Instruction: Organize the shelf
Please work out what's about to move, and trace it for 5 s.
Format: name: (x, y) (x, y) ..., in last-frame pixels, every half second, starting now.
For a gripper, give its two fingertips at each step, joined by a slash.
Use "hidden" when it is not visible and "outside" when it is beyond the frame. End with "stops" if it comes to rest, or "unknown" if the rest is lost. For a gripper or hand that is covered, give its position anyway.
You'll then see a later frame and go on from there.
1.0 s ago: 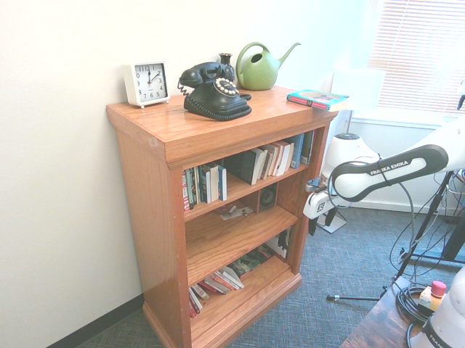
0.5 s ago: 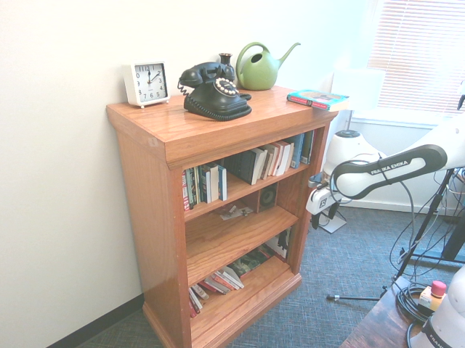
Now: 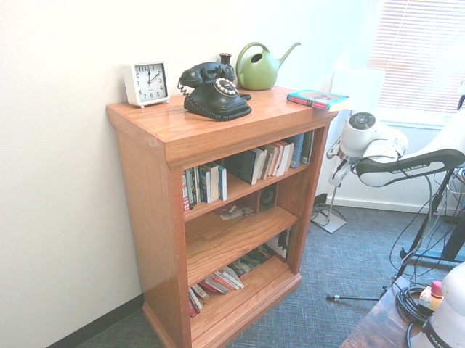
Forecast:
teal and red book: (318, 99) (318, 99) (318, 99) (318, 99) (318, 99) (318, 99) (318, 99) (318, 99) (320, 96) (330, 87) (344, 98)
robot gripper: (336, 186)/(346, 173) (353, 149)/(359, 131) (343, 138)/(348, 120) (334, 127)/(337, 109) (324, 116)/(326, 98) (323, 115)/(325, 97) (322, 112)/(324, 99) (323, 107)/(324, 101) (325, 102)/(326, 95) (335, 92)/(338, 85) (350, 104)/(355, 98)

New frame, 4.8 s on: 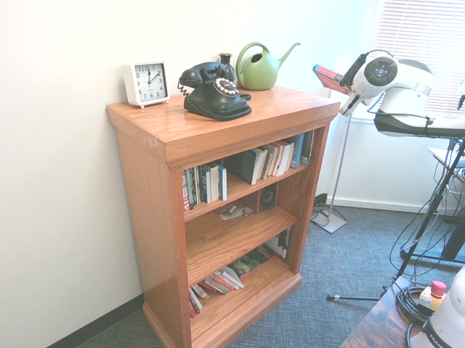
teal and red book: (339, 83) (352, 121) (331, 153) (307, 174) (284, 180) (262, 183) (248, 183) (240, 182) (232, 181) (226, 179) (225, 178)
robot gripper: (344, 88)/(349, 82) (357, 128)/(363, 123) (336, 159)/(342, 154) (312, 180)/(318, 175) (288, 185)/(294, 181) (265, 187)/(271, 182) (251, 187)/(257, 183) (243, 186)/(248, 181) (234, 184)/(240, 180) (227, 182)/(233, 177) (227, 184)/(235, 178)

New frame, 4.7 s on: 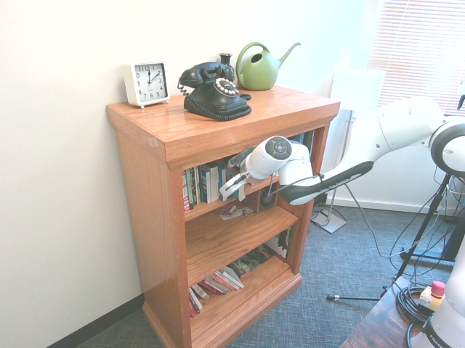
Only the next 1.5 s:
robot gripper: (224, 181)/(230, 176) (229, 187)/(238, 180) (234, 193)/(246, 184) (239, 199)/(254, 188)

